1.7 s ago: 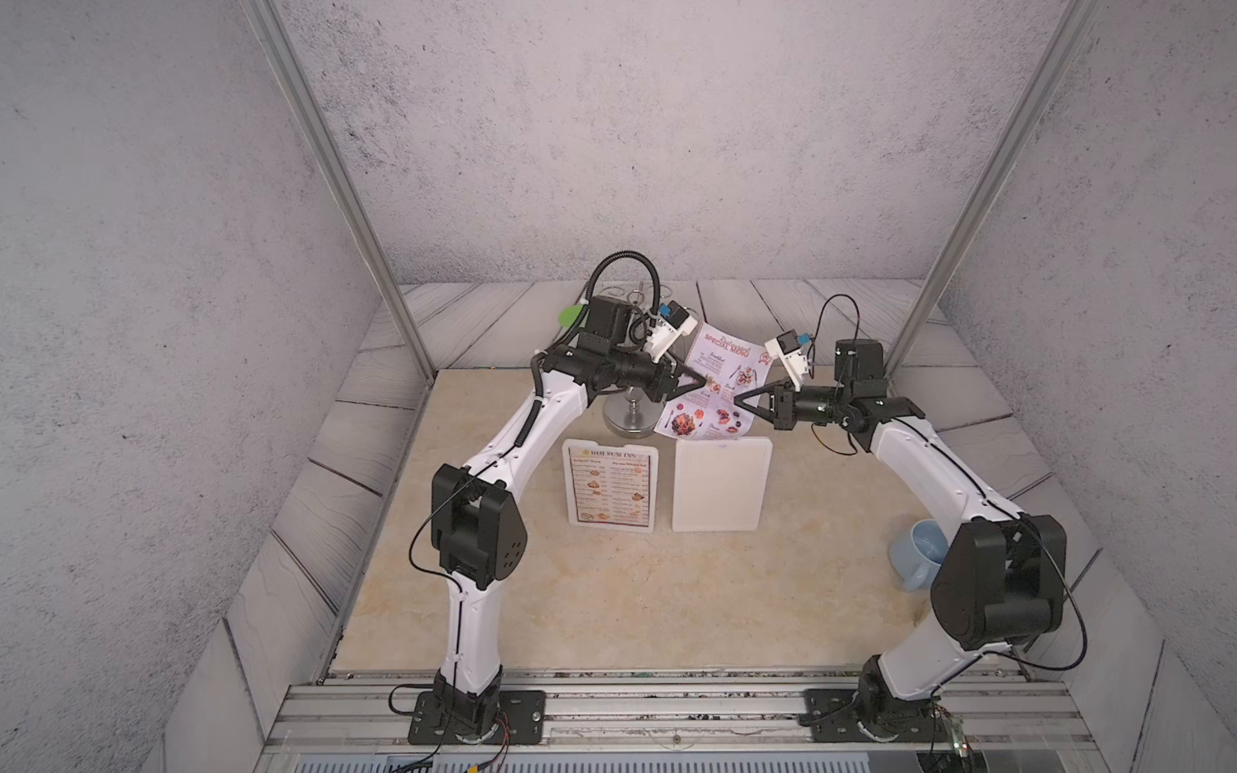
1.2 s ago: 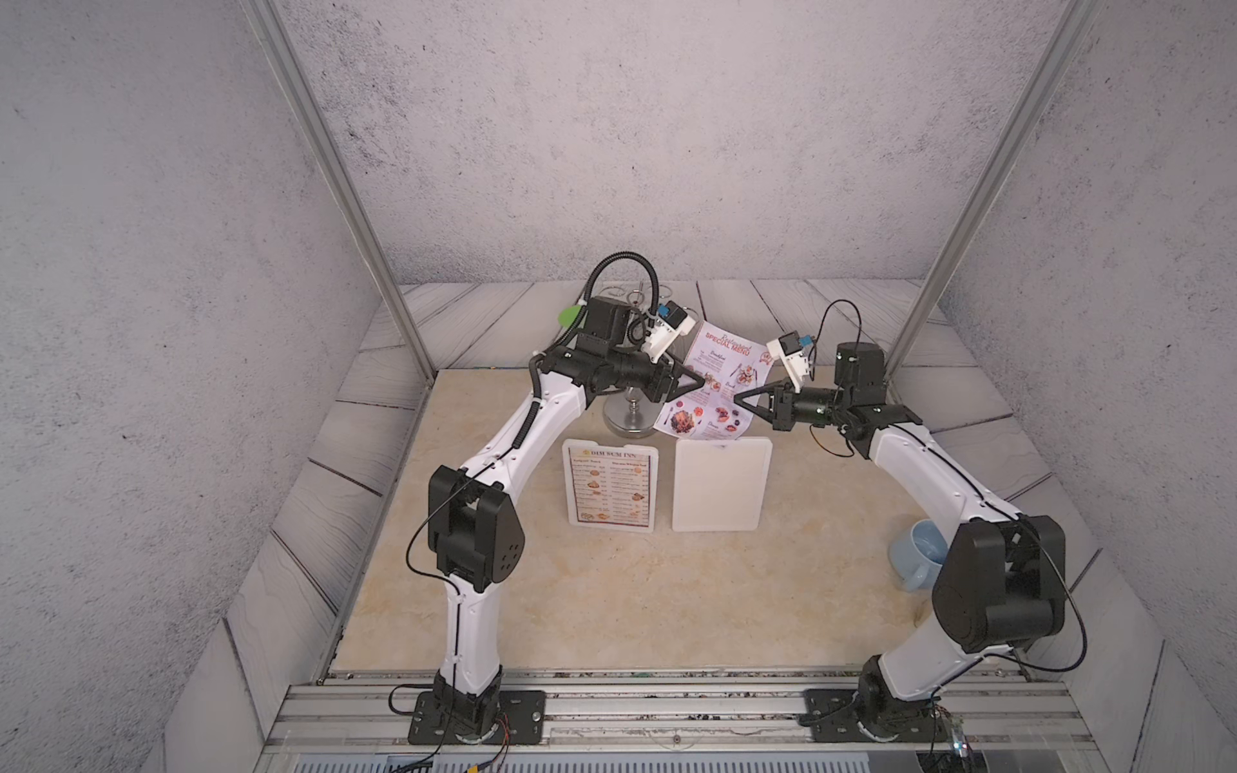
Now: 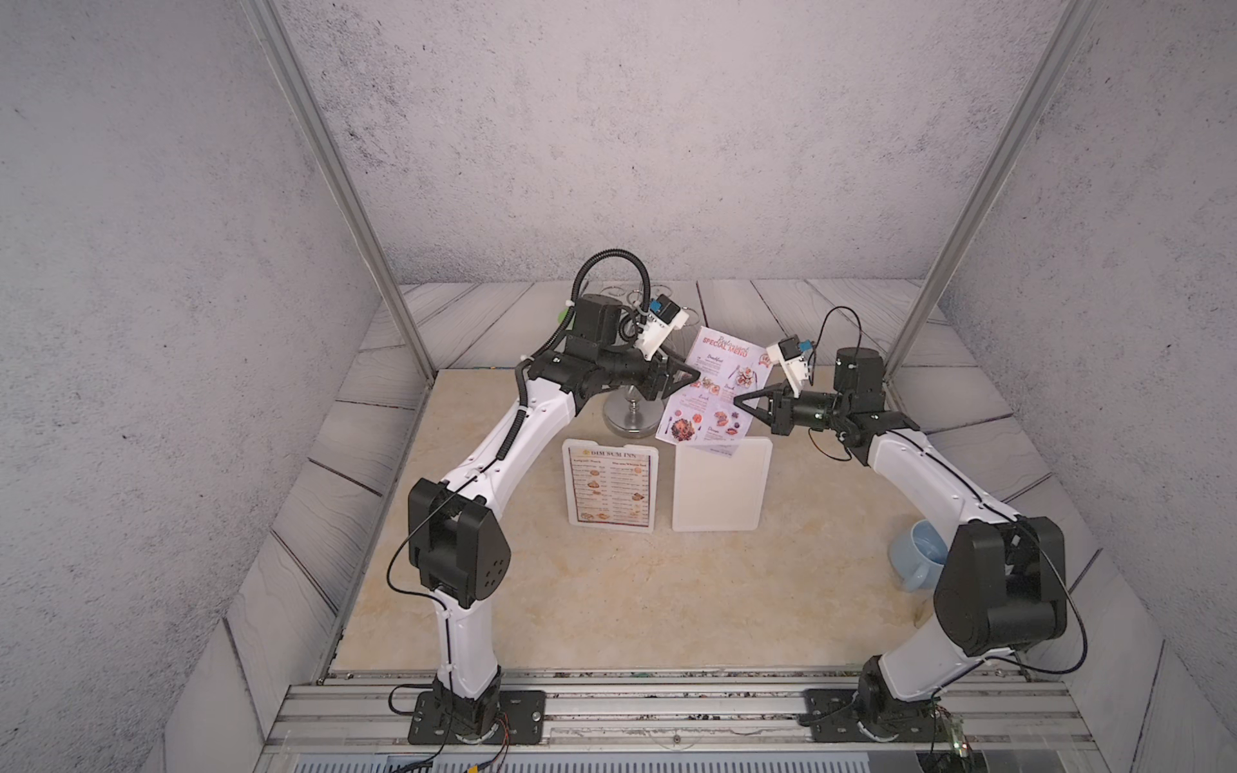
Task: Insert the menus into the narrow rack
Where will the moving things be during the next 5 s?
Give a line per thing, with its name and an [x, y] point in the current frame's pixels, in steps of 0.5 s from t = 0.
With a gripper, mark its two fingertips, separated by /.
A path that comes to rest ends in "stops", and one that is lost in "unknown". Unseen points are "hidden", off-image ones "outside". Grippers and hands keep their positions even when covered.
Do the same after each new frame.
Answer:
robot's right gripper: [735, 400]/[735, 400] [743, 401]/[743, 401] [752, 408]/[752, 408] [762, 404]/[762, 404] [761, 404]/[761, 404] [760, 404]/[760, 404] [759, 410]/[759, 410] stops

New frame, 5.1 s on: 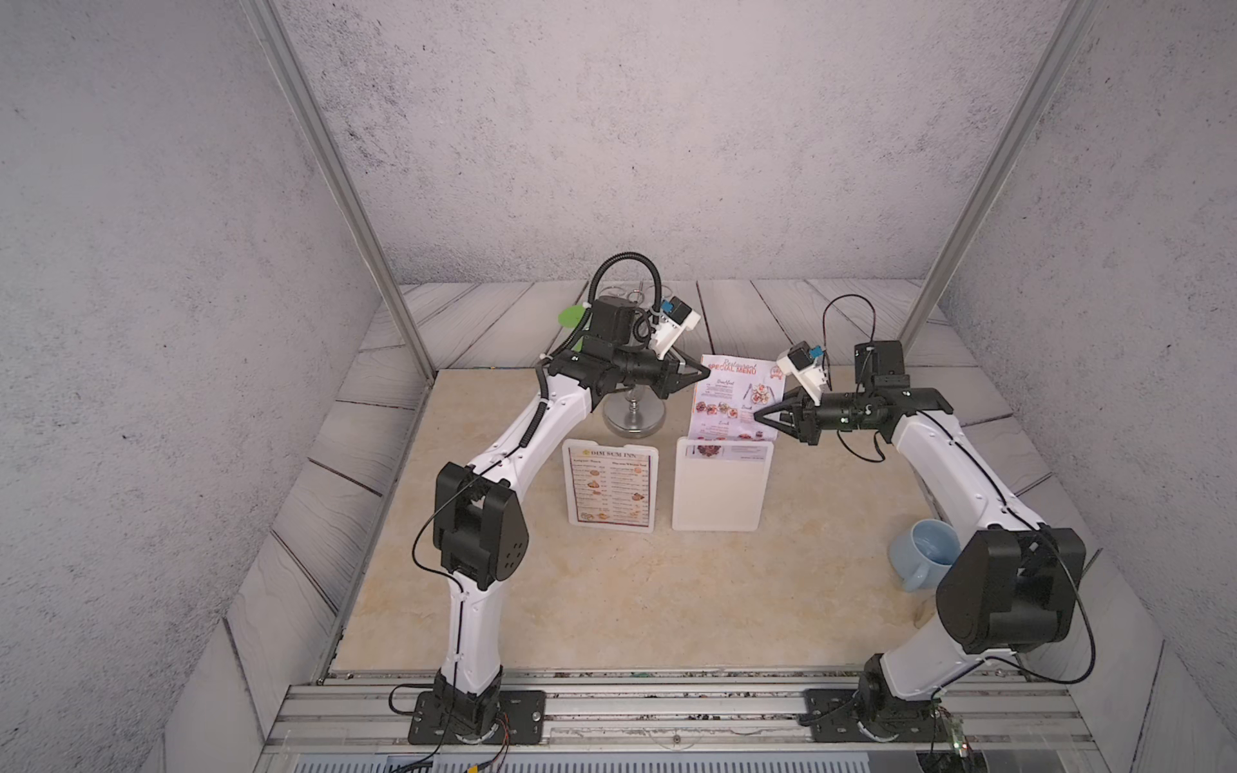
pink menu sheet: [735, 408] [731, 410] [729, 415] [728, 421] [727, 428] [727, 434] [726, 444] [725, 456] stops
robot's left gripper: [709, 372]/[710, 372] [706, 370]/[707, 370] [704, 377]/[704, 378] [702, 379]/[703, 380] [700, 394]/[701, 394] [700, 397]/[700, 398] [697, 398]/[702, 405] [696, 401]/[700, 406] stops
robot's right gripper: [755, 416]/[758, 411] [753, 401]/[758, 394] [753, 388]/[758, 382] [754, 384]/[758, 378] [755, 383]/[757, 380] [754, 389]/[755, 389] [753, 401]/[753, 401] [751, 412]/[751, 412] [749, 418]/[750, 418] stops

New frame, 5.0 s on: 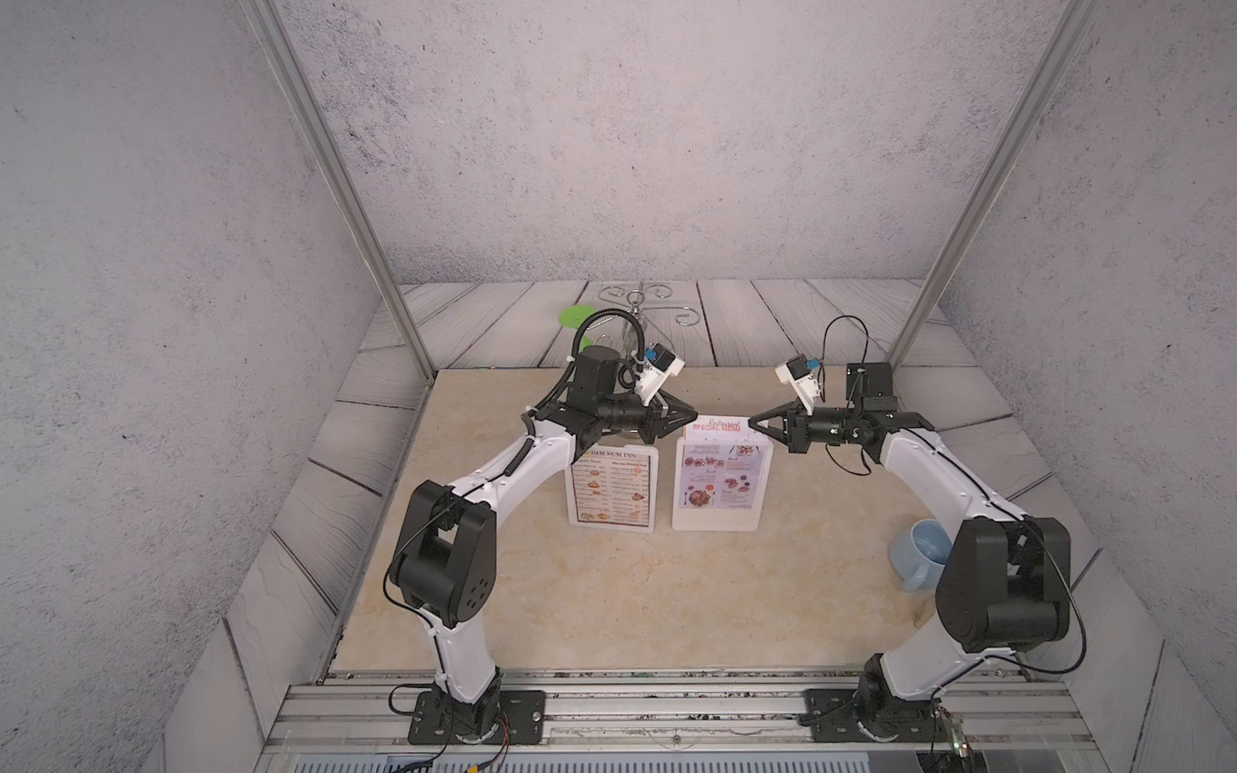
robot's left gripper: [694, 410]/[697, 415] [694, 411]/[698, 415] [694, 411]/[698, 416] [693, 411]/[698, 417] [688, 408]/[695, 415] [672, 390]/[683, 399] [636, 426]/[651, 432] stops
robot's right gripper: [748, 423]/[748, 423] [747, 424]/[747, 423] [746, 425]/[748, 422] [751, 412]/[758, 403] [739, 398]/[752, 390] [720, 400]/[737, 394] [713, 404]/[732, 400] [712, 409]/[730, 406] [712, 415]/[730, 412] stops

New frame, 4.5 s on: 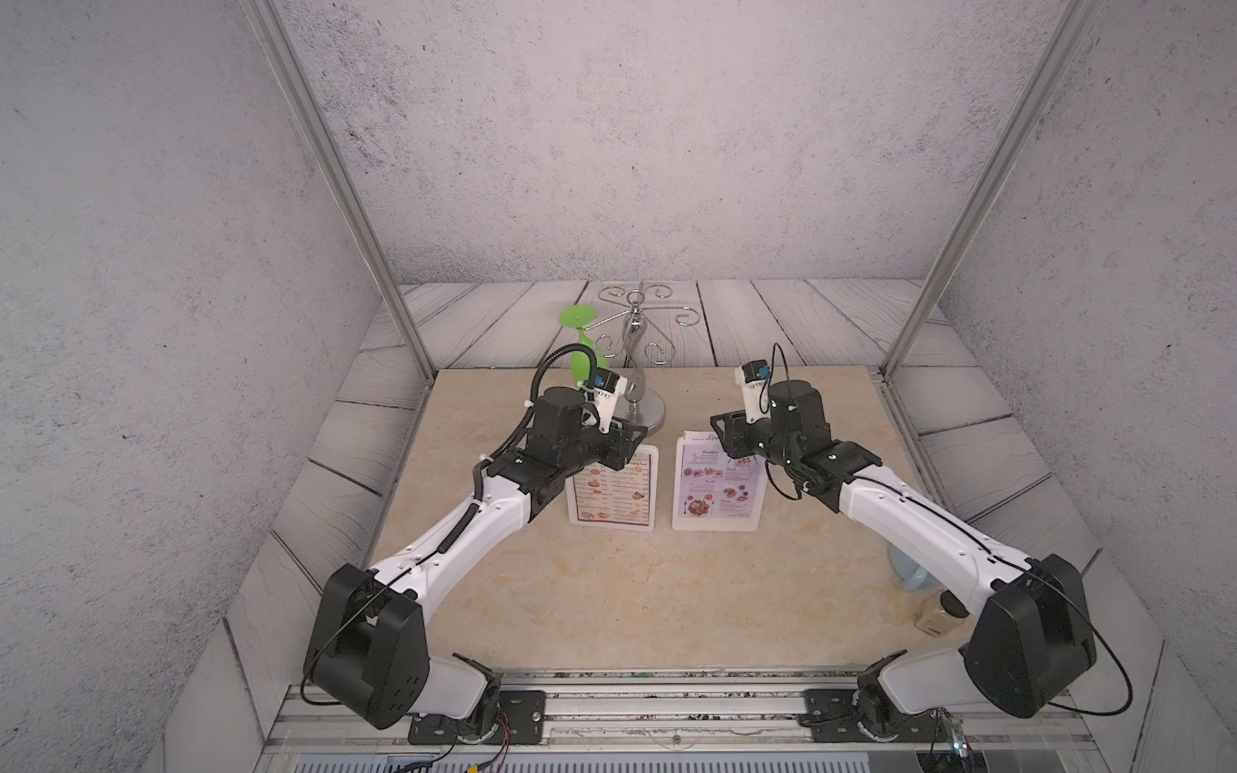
robot's left gripper: [629, 424]/[646, 430] [629, 424]/[646, 430] [629, 424]/[646, 430] [627, 426]/[646, 433] [611, 415]/[636, 424] [586, 415]/[621, 426] [546, 408]/[599, 420] [469, 424]/[524, 417] [462, 465]/[511, 452] [460, 478]/[510, 470] [469, 478]/[517, 474]
robot's right gripper: [711, 420]/[730, 416] [708, 424]/[726, 421] [706, 427]/[724, 423] [708, 424]/[727, 420] [716, 419]/[738, 413] [735, 412]/[782, 402] [821, 392]/[877, 399] [838, 432]/[891, 445] [827, 456]/[878, 468] [820, 468]/[868, 478] [809, 483]/[856, 487]

